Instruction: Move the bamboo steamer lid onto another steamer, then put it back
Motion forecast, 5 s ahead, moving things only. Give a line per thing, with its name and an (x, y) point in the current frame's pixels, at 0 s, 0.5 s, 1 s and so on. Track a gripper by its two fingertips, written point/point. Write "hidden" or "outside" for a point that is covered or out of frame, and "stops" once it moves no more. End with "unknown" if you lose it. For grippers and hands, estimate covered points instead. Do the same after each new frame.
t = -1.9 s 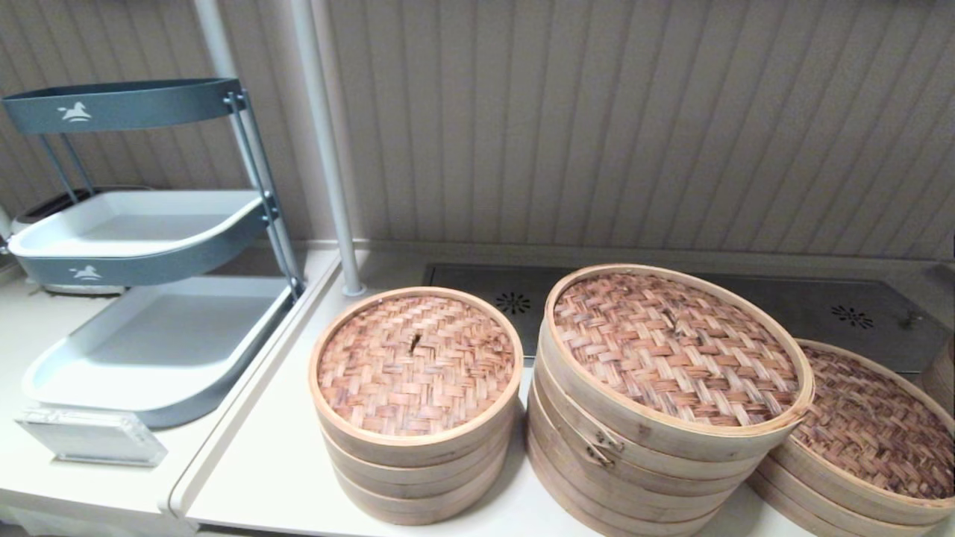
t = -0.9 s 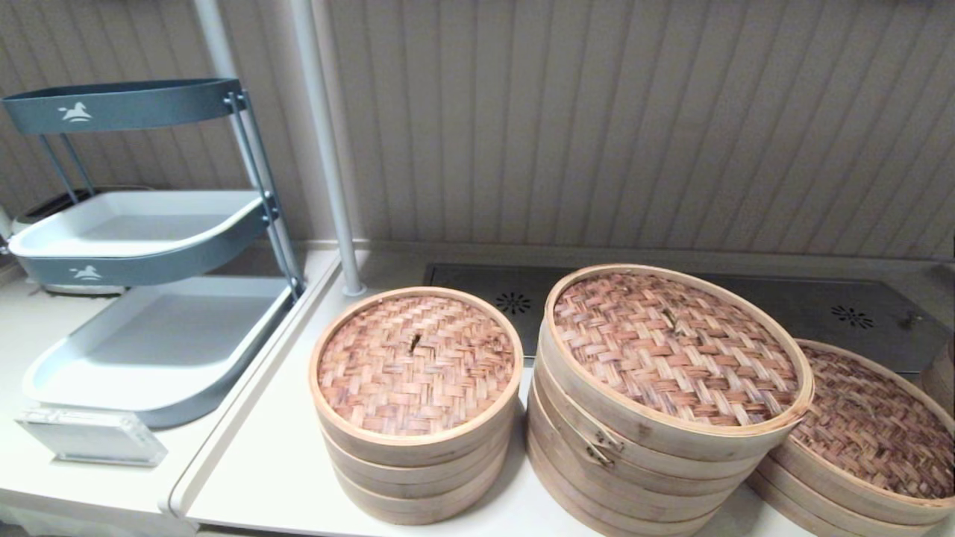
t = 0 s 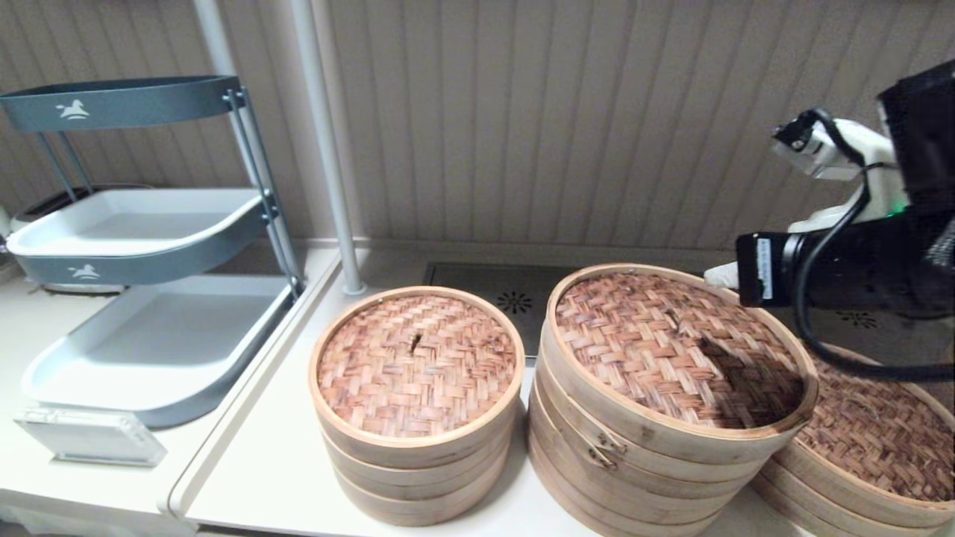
large woven bamboo steamer lid: (676, 358) (676, 358) (676, 358) (676, 358) (676, 358) (675, 358) (675, 358) (678, 356) (695, 342) (729, 333) (795, 326)
robot's right gripper: (720, 284)/(723, 284) (665, 321)/(714, 318) (642, 315)/(717, 314) (635, 318)/(718, 317) (633, 318)/(709, 317) (672, 323)/(676, 323) (671, 327)/(675, 327) (683, 308)/(687, 308) (696, 288)/(700, 288) (720, 277)/(725, 278) (798, 270)/(802, 270)

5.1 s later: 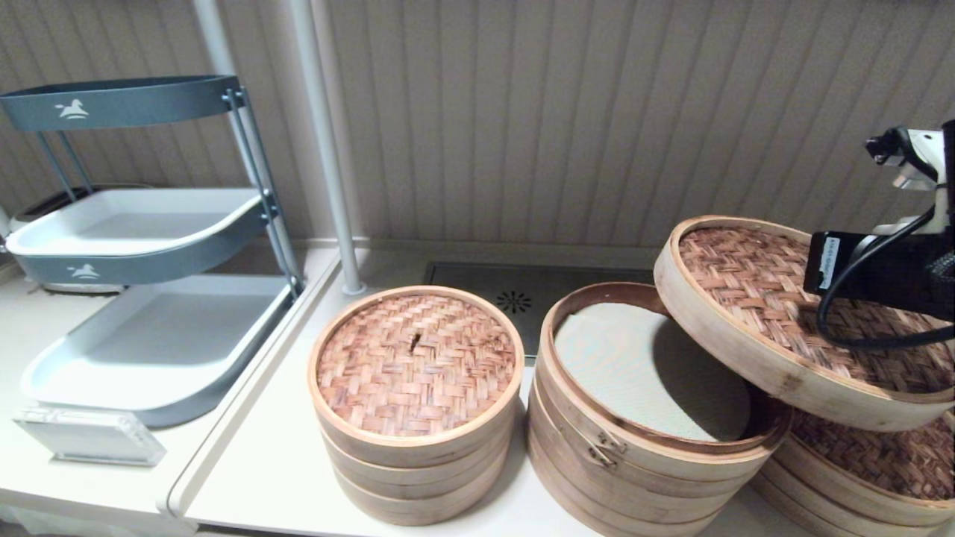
large woven bamboo steamer lid: (813, 324) (845, 340) (876, 356) (905, 372) (898, 382) (890, 392) (883, 402) (880, 406) stops
robot's right gripper: (820, 269)/(825, 269) (877, 278)/(882, 278) (922, 298)/(927, 299) outside (945, 348)/(950, 349) (919, 360)/(924, 361) (906, 365)/(910, 366) (897, 366)/(902, 367) (891, 379)/(895, 381) (887, 380)/(891, 381) (868, 377)/(904, 388)

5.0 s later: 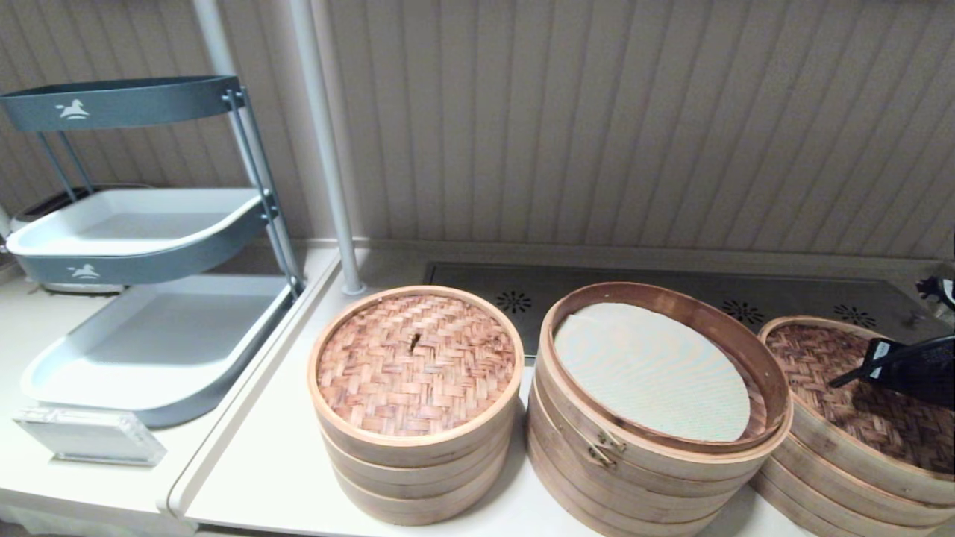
robot's right gripper: (868, 377)/(904, 388) (859, 359)/(936, 382) (913, 331)/outside outside outside outside outside stops

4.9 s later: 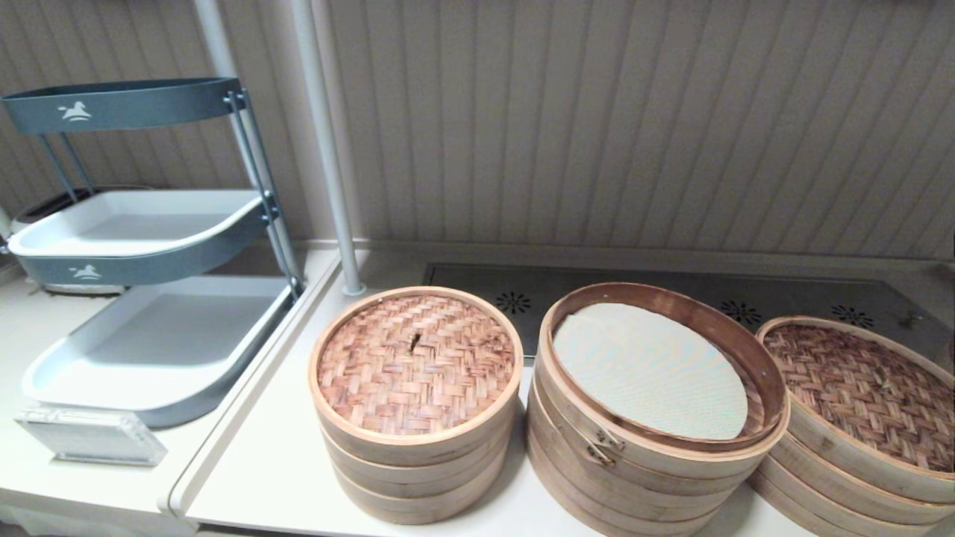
robot's right gripper: outside outside outside outside outside outside (954, 346)/outside (911, 361)/outside (892, 374)/outside (868, 376)/outside (853, 375)/(952, 411)

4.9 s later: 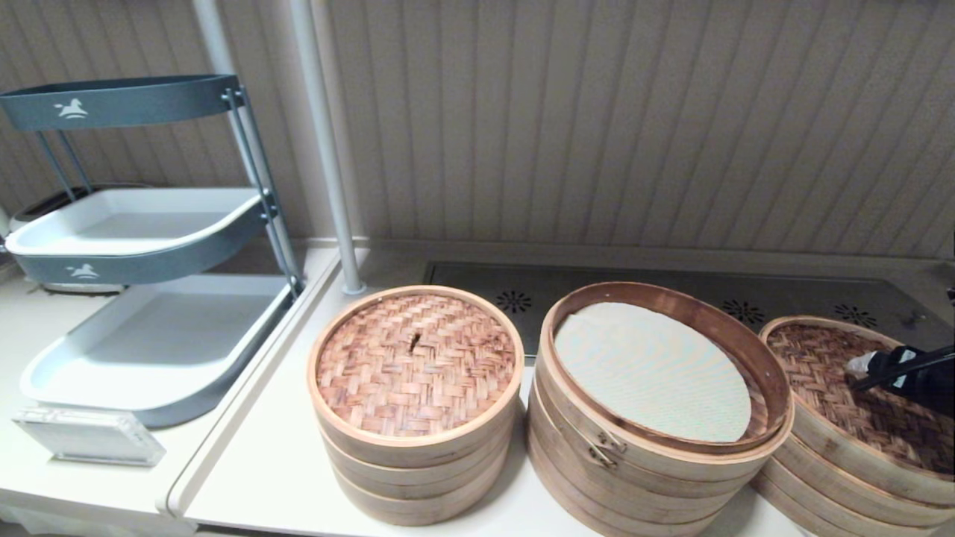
large woven bamboo steamer lid: (876, 410) (876, 410) (876, 410) (876, 410) (877, 411) (880, 412) (885, 404) (894, 382) (890, 354) (867, 317) (797, 301)
robot's right gripper: (855, 375)/(954, 412) (850, 377)/(950, 408) (850, 376)/(952, 405) (857, 383)/(941, 407) (892, 399)/(899, 401) (895, 400)/(899, 401) (915, 374)/(919, 375) (932, 348)/(936, 349) (949, 314)/(953, 315) (893, 272)/(897, 273) (800, 257)/(804, 257)

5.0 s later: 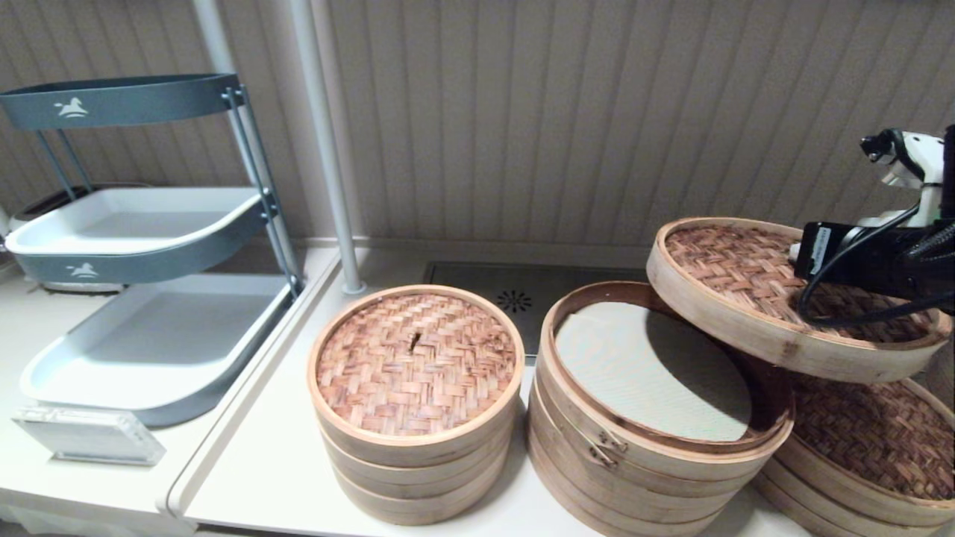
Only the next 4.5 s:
large woven bamboo steamer lid: (797, 301) (730, 314) (689, 350) (683, 355) stops
robot's right gripper: (800, 257)/(804, 257) (723, 268)/(727, 268) (692, 308)/(695, 308) (687, 318)/(690, 318) (683, 307)/(686, 307) (681, 312)/(684, 312) (682, 319)/(685, 319) (676, 318)/(694, 317) (664, 308)/(728, 305) (765, 289)/(861, 288)

